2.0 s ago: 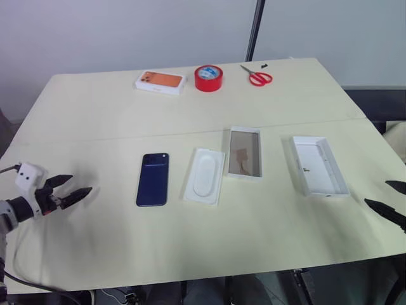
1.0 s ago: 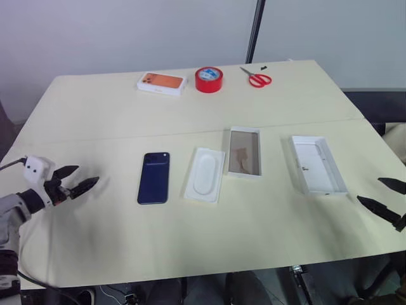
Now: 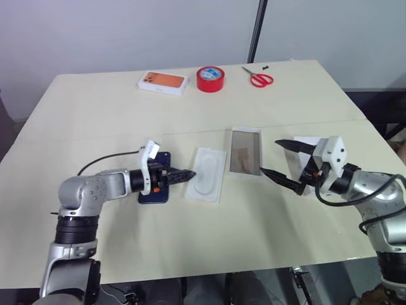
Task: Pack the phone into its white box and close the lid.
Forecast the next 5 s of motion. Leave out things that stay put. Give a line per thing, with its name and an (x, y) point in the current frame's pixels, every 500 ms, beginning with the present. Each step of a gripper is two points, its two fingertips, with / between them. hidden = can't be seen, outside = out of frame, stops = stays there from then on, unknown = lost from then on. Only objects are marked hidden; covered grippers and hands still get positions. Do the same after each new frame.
white insert tray: (205, 175) (207, 175) (207, 171) (197, 147) (195, 148) (199, 132) (206, 156) (214, 172) (214, 179) stops
white box base with brown interior: (245, 153) (245, 153) (245, 153) (245, 153) (244, 156) (220, 175) (217, 179) stops
left gripper: (196, 173)/(192, 172) (207, 177)/(204, 177) (196, 172)/(193, 173) (187, 152)/(185, 152) (185, 152)/(183, 152) (187, 138)/(185, 138) (194, 161)/(192, 161) (203, 173)/(201, 173) (202, 172)/(195, 172) (189, 170)/(165, 166) (185, 176)/(160, 165)
right gripper: (259, 168)/(275, 142) (259, 171)/(274, 144) (259, 171)/(274, 145) (237, 184)/(246, 159) (234, 179)/(237, 175) (213, 204)/(216, 196) (217, 209)/(221, 185) (250, 189)/(258, 168) (246, 180)/(254, 162) (218, 167)/(220, 165) (209, 179)/(210, 177)

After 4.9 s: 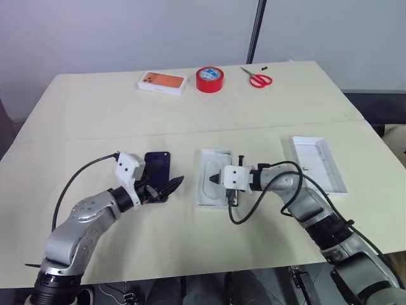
dark blue phone: (154, 178) (154, 178) (154, 178) (154, 178) (155, 177) (157, 178) (157, 175) (157, 172) (156, 168) (156, 155) (163, 154)
white insert tray: (214, 178) (215, 177) (215, 177) (215, 177) (217, 177) (218, 178) (221, 179) (224, 179) stops
white box base with brown interior: (217, 179) (216, 179) (216, 179) (216, 179) (217, 179) (218, 180) (221, 180) (224, 181) stops
left gripper: (184, 176)/(160, 165) (187, 175)/(162, 165) (188, 177)/(164, 166) (149, 163)/(139, 161) (145, 167)/(141, 169) (154, 171)/(149, 174) (157, 171)/(153, 174) (160, 170)/(156, 174) (162, 170)/(159, 173) (163, 157)/(160, 159) (170, 156)/(167, 159)
right gripper: (209, 179)/(210, 177) (209, 180)/(210, 178) (210, 179)/(211, 177) (190, 156)/(191, 154) (173, 168)/(174, 166) (170, 174)/(171, 171) (170, 172)/(171, 167) (170, 168)/(172, 161) (169, 165)/(173, 156) (213, 203)/(213, 188) (225, 213)/(224, 198)

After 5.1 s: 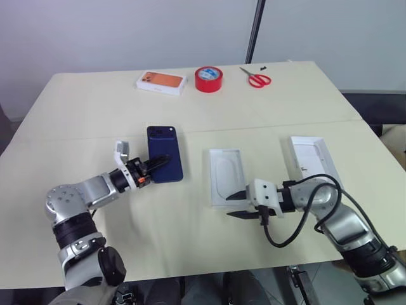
dark blue phone: (165, 154) (164, 156) (169, 152) (177, 157) (192, 159) (191, 160) (191, 160) (192, 160) stops
white insert tray: (227, 178) (223, 177) (193, 166) (192, 161) stops
white box base with brown interior: (227, 179) (223, 179) (193, 167) (192, 163) (192, 163) (192, 163) (192, 163) stops
left gripper: (171, 157)/(168, 159) (171, 159)/(167, 161) (175, 155)/(172, 157) (182, 160)/(179, 162) (195, 164)/(192, 166) (199, 155)/(192, 161) (197, 156)/(190, 162) (193, 159)/(187, 164) (192, 162)/(186, 165) (191, 165)/(185, 167) (182, 165)/(173, 164)
right gripper: (226, 213)/(225, 199) (224, 208)/(224, 204) (192, 198)/(193, 189) (201, 195)/(204, 175) (229, 189)/(235, 163) (225, 186)/(232, 160) (221, 187)/(228, 161) (218, 188)/(225, 162) (218, 188)/(225, 162) (217, 188)/(225, 163) (209, 179)/(217, 154)

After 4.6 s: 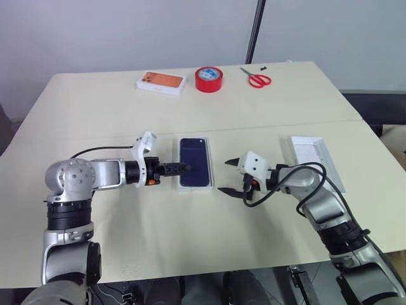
dark blue phone: (194, 162) (194, 162) (193, 162) (192, 162) (190, 162) (188, 163) (189, 163) (190, 163) (193, 163) (208, 164) (223, 165)
white insert tray: (195, 162) (194, 162) (194, 162) (192, 162) (190, 163) (188, 163) (189, 163) (190, 163) (193, 163) (208, 164) (223, 165)
white box base with brown interior: (195, 164) (195, 164) (194, 164) (193, 164) (191, 164) (188, 165) (190, 165) (191, 165) (194, 165) (208, 166) (222, 167)
white box lid with blue phone picture: (318, 166) (318, 166) (318, 166) (316, 165) (313, 164) (310, 163) (310, 163) (310, 163) (311, 164) (316, 165) (321, 167)
left gripper: (191, 168)/(186, 169) (180, 164)/(169, 163) (169, 160)/(153, 157) (165, 158)/(148, 156) (166, 157)/(149, 155) (167, 156)/(150, 155) (143, 145)/(138, 145) (146, 145)/(141, 145) (162, 149)/(157, 149) (183, 157)/(179, 155) (203, 164)/(200, 161)
right gripper: (217, 188)/(225, 163) (207, 177)/(215, 152) (197, 166)/(206, 141) (190, 158)/(195, 144) (190, 161)/(193, 152) (190, 163)/(192, 160) (172, 165)/(174, 160) (185, 162)/(187, 159) (202, 152)/(205, 147) (220, 160)/(222, 156) (238, 168)/(239, 164)

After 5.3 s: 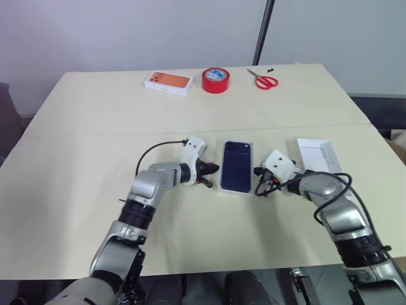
dark blue phone: (237, 166) (261, 173) (263, 174) (261, 174) (259, 173) stops
white insert tray: (237, 167) (261, 174) (263, 175) (261, 174) (260, 174) stops
white box base with brown interior: (237, 168) (261, 175) (263, 176) (262, 175) (260, 174) stops
white box lid with blue phone picture: (324, 168) (324, 168) (319, 166) (318, 166) (318, 166) (318, 166) (318, 166) (319, 165) (309, 154) (286, 135) (260, 149)
left gripper: (219, 168)/(216, 165) (244, 177)/(241, 175) (246, 174)/(242, 172) (229, 162)/(220, 153) (212, 172)/(203, 151) (206, 180)/(198, 153) (207, 182)/(198, 155) (208, 183)/(197, 156) (208, 179)/(196, 153) (207, 173)/(196, 152) (210, 169)/(203, 156)
right gripper: (253, 172)/(254, 168) (277, 175)/(279, 172) (279, 177)/(281, 174) (282, 167)/(293, 155) (285, 178)/(302, 167) (288, 167)/(302, 169) (287, 172)/(300, 173) (294, 175)/(301, 174) (292, 163)/(296, 163) (273, 144)/(277, 144) (252, 155)/(256, 157)

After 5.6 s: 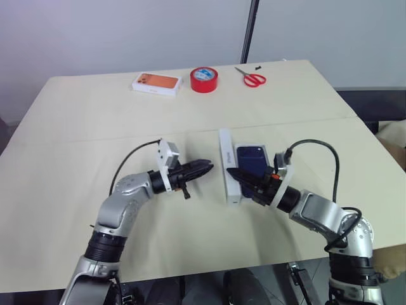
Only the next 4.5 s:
white box lid with blue phone picture: (230, 166) (239, 166) (252, 176) (255, 174) (260, 172) (265, 169) stops
left gripper: (214, 165)/(211, 161) (235, 165)/(233, 163) (256, 163)/(253, 161) (252, 164)/(249, 162) (246, 165)/(244, 163) (244, 164)/(241, 162) (246, 164)/(243, 162) (242, 164)/(240, 162) (241, 157)/(238, 156) (253, 149)/(251, 147)
right gripper: (226, 169)/(231, 173) (238, 159)/(245, 177) (296, 154)/(302, 162) (290, 158)/(293, 162) (285, 162)/(287, 162) (282, 164)/(283, 161) (282, 167)/(284, 164) (280, 166)/(282, 163) (293, 152)/(294, 149) (265, 158)/(266, 156)

